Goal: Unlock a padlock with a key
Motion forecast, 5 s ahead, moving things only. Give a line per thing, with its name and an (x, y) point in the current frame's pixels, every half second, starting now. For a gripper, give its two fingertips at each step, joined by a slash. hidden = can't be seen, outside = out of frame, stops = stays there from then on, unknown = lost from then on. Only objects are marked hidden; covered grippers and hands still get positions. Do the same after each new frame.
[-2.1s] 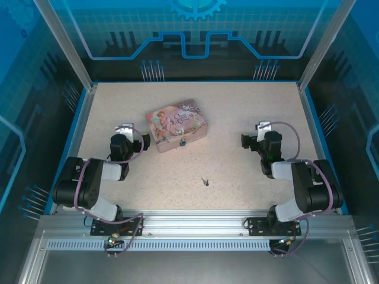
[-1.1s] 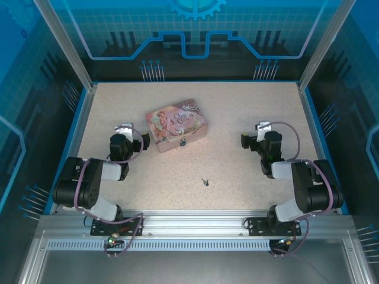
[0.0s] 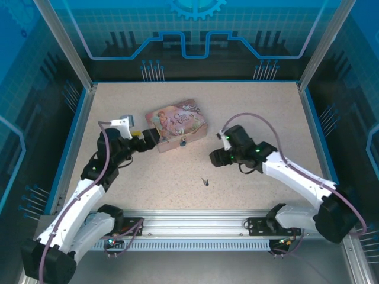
small keys on a ring: (205, 182) (205, 182) (205, 182) (205, 182) hidden hidden hidden (204, 188) (204, 142) (200, 143) (194, 146)
robot's left gripper: (136, 130)/(154, 128) (139, 134)/(157, 132) (139, 134)/(156, 131) (138, 134)/(156, 131) (138, 134)/(156, 131) (138, 134)/(156, 131) (138, 134)/(155, 131) (137, 135)/(155, 132) (152, 127)/(164, 128) (183, 124)/(188, 128) (192, 127)/(194, 130)
robot's right gripper: (215, 154)/(230, 150) (197, 173)/(207, 167) (197, 178)/(205, 173) (198, 181)/(206, 176) (201, 182)/(208, 178) (203, 181)/(207, 179) (205, 180)/(206, 180) (206, 181)/(207, 181) (210, 148)/(211, 148) (203, 133)/(204, 133) (197, 136)/(197, 136)

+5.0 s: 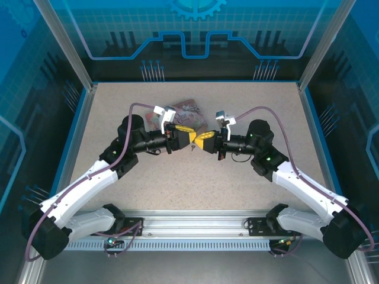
small keys on a ring: (194, 146) (194, 144) (194, 133) (193, 133) (192, 133) (192, 133) (192, 133) (191, 136) (198, 140) (206, 143) (203, 144)
robot's left gripper: (192, 127)/(194, 130) (194, 129)/(194, 129) (191, 122)/(191, 122) (191, 122)/(191, 122) (190, 121)/(190, 121) (190, 121)/(190, 121) (190, 121)/(190, 121) (189, 121)/(191, 122) (163, 118)/(177, 123) (159, 146)/(175, 144) (167, 147)/(182, 142)
robot's right gripper: (197, 136)/(197, 136) (196, 136)/(196, 136) (200, 134)/(202, 127) (192, 135)/(194, 131) (192, 134)/(193, 131) (193, 133)/(194, 131) (193, 133)/(193, 131) (193, 131)/(193, 131) (204, 134)/(204, 134) (211, 146)/(211, 146) (205, 144)/(205, 144)

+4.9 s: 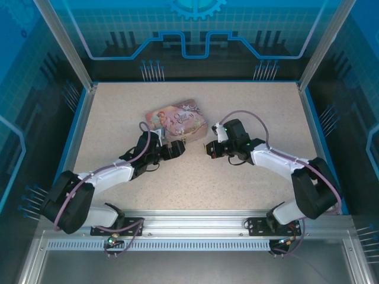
small keys on a ring: (205, 147) (194, 133) (193, 128) (192, 125) stops
robot's left gripper: (166, 148)/(181, 144) (168, 147)/(183, 142) (164, 143)/(178, 137) (167, 143)/(181, 137) (169, 142)/(182, 137) (171, 141)/(185, 137) (171, 141)/(185, 136) (171, 141)/(186, 136) (174, 137)/(189, 134) (178, 135)/(188, 133) (180, 135)/(188, 133)
robot's right gripper: (208, 147)/(208, 147) (196, 131)/(196, 131) (196, 126)/(196, 126) (195, 124)/(195, 124) stops

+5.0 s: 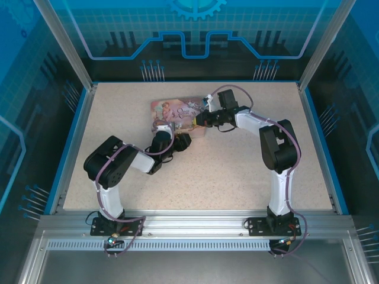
pink decorated tin box: (178, 118) (178, 118) (179, 119) (184, 120) (185, 120) (185, 120) (185, 119) (187, 118) stops
small blue padlock: (181, 136) (181, 136) (182, 136) (184, 136) (184, 137) (185, 137) (185, 136) (187, 135) (187, 134) (187, 134) (190, 133)
small keys on a ring: (192, 123) (192, 123) (194, 124) (199, 129) (198, 125) (195, 123) stops
robot's left gripper: (180, 135)/(188, 133) (180, 135)/(187, 133) (180, 136)/(184, 135) (181, 130)/(184, 129) (176, 135)/(184, 133) (175, 140)/(187, 137) (177, 138)/(189, 134) (181, 134)/(192, 132) (187, 134)/(195, 133) stops
robot's right gripper: (195, 122)/(196, 122) (195, 122)/(196, 122) (196, 122)/(196, 122) (205, 132)/(205, 132) (204, 130)/(204, 130) (196, 121)/(196, 121) stops

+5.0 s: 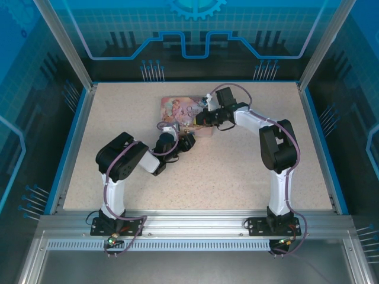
small keys on a ring: (193, 122) (193, 122) (193, 122) (193, 122) (193, 122) (193, 122) (193, 122) (193, 122) (193, 122) (193, 121) (192, 114)
robot's left gripper: (189, 135)/(193, 134) (187, 135)/(193, 132) (187, 133)/(193, 131) (188, 133)/(194, 131) (187, 133)/(196, 130) (188, 133)/(194, 131) (187, 134)/(193, 132) (188, 134)/(191, 133) (189, 126)/(195, 124) (182, 126)/(191, 124) (160, 125)/(175, 120)
robot's right gripper: (196, 122)/(196, 122) (196, 122)/(196, 122) (195, 122)/(196, 122) (195, 122)/(195, 122) (195, 122)/(195, 122) (195, 122)/(195, 122) (195, 122)/(195, 122) (195, 121)/(195, 121) (195, 121)/(195, 121) (195, 122)/(195, 122) (193, 112)/(193, 112)

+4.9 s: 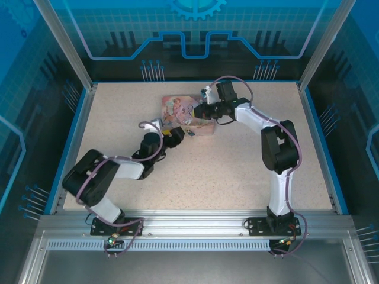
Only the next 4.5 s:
pink decorated tin box: (188, 115) (188, 115) (189, 117) (189, 127) (187, 138) (185, 141) stops
small blue padlock: (191, 133) (188, 133) (188, 135) (190, 145) (187, 157) (184, 161) stops
small keys on a ring: (191, 114) (192, 113) (194, 116) (195, 126) (192, 138) (190, 140) (188, 137) stops
robot's left gripper: (166, 129)/(179, 125) (149, 112)/(164, 106) (157, 118)/(169, 114) (158, 129)/(171, 125) (151, 143)/(165, 138) (148, 146)/(164, 145) (164, 169)/(179, 169) (171, 166)/(186, 166) (175, 165)/(189, 165) (177, 161)/(192, 162)
robot's right gripper: (194, 113)/(194, 113) (195, 113)/(195, 113) (196, 114)/(196, 114) (198, 125)/(198, 125) (193, 140)/(194, 140) (193, 140)/(194, 140) (190, 133)/(190, 133) (189, 134)/(189, 134) stops

